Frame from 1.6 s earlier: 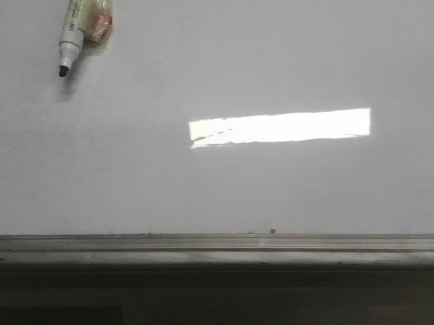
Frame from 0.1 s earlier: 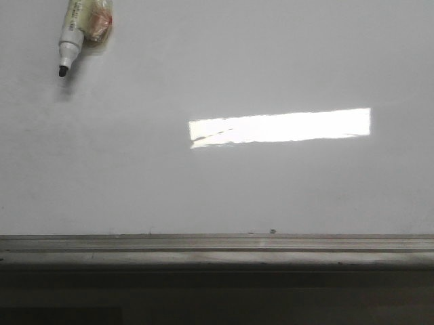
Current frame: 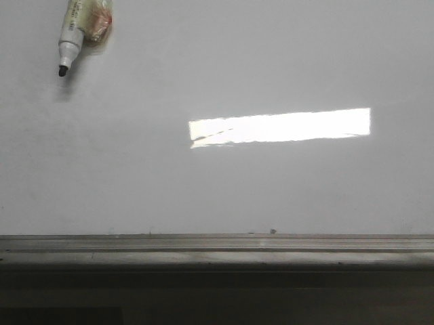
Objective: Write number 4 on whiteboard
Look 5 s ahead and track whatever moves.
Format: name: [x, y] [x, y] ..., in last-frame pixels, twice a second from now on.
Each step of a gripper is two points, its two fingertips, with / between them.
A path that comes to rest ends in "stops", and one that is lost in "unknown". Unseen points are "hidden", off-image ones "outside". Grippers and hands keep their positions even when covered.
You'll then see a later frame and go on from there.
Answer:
black marker with taped red magnet: [83, 24] [83, 24] [83, 24] [83, 24] [83, 24] [88, 26] [116, 23] [186, 18] [234, 15] [234, 10] [234, 5]
left gripper: outside outside outside [14, 0]/[15, 11] [51, 0]/[48, 11] [95, 11]/[69, 25] [121, 16]/[98, 21] [191, 16]/[170, 12] [239, 16]/[217, 9] outside outside

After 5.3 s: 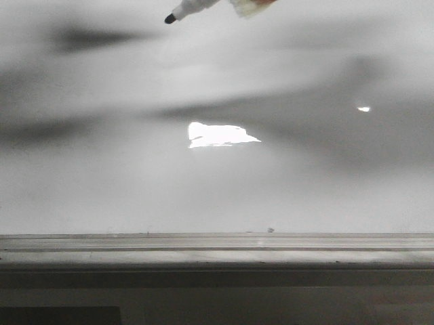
black marker with taped red magnet: [234, 2] [257, 2] [271, 7] [257, 27] [310, 27] [308, 8] [299, 16] [293, 32] hidden hidden hidden
right gripper: outside outside outside [271, 6]/[289, 17] [327, 3]/[346, 14] outside outside [307, 6]/[325, 20] outside outside outside

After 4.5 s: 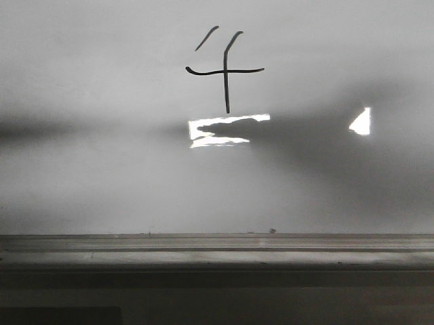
black marker with taped red magnet: hidden hidden hidden [135, 1] [91, 3] [73, 20] [86, 34] stops
left gripper: outside outside outside outside outside [85, 34]/[64, 43] [97, 51]/[72, 58] [112, 35]/[72, 52] outside outside outside

